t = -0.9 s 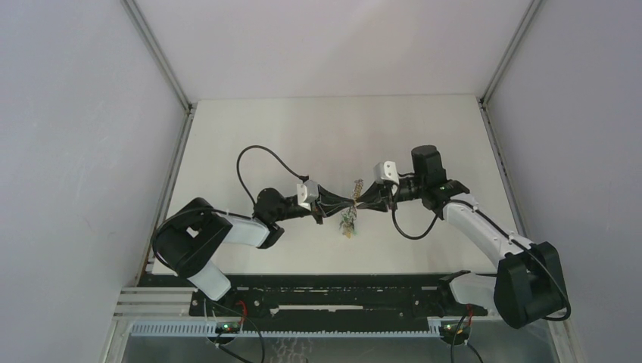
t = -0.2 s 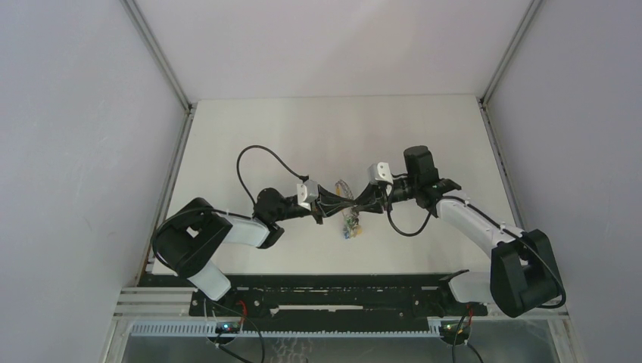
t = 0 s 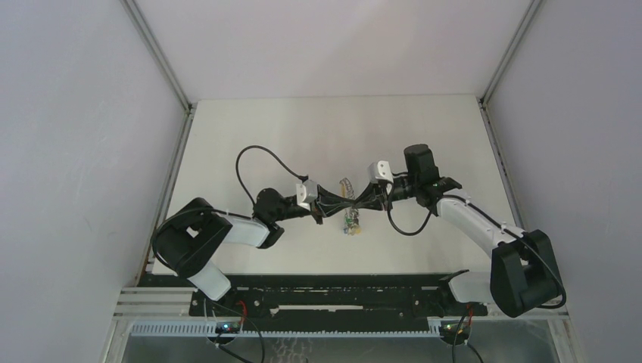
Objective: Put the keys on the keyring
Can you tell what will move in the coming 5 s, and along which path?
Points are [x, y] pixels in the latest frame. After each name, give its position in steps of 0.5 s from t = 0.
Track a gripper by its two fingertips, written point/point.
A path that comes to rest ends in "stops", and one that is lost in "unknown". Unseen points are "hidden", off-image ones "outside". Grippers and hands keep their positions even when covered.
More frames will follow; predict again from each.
robot's right gripper: [351, 206]/[351, 204] [355, 199]/[355, 199] [359, 198]/[359, 198] [361, 202]/[361, 202] [358, 205]/[358, 204] [356, 205]/[356, 205] [355, 206]/[355, 205] [362, 207]/[362, 202] [365, 210]/[365, 204] [360, 206]/[360, 200] [359, 204]/[359, 200]

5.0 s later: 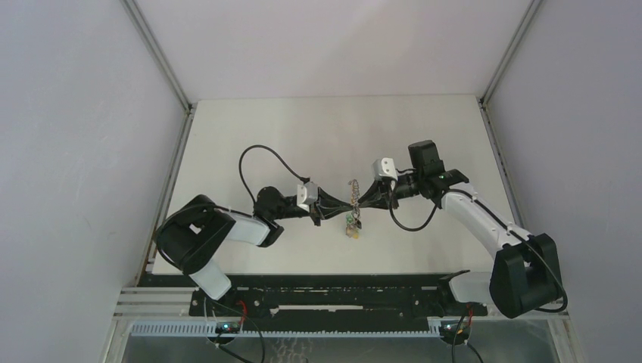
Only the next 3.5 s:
large keyring with colored tagged keys: [353, 211] [351, 209] [349, 209] [351, 213] [345, 202] [336, 199] [331, 197] [331, 197]
robot's left gripper: [353, 206]/[353, 206] [353, 207]/[353, 207] [354, 207]/[354, 207] [353, 205]/[353, 205] [344, 191]/[344, 191] [332, 184]/[335, 186] [283, 164]/[306, 168] [213, 180]/[242, 179]
robot's right gripper: [359, 204]/[358, 201] [358, 204]/[358, 204] [353, 206]/[353, 205] [354, 201]/[354, 198] [368, 196]/[385, 179] [385, 189]/[411, 180] [407, 197]/[437, 191] [430, 199]/[465, 194]

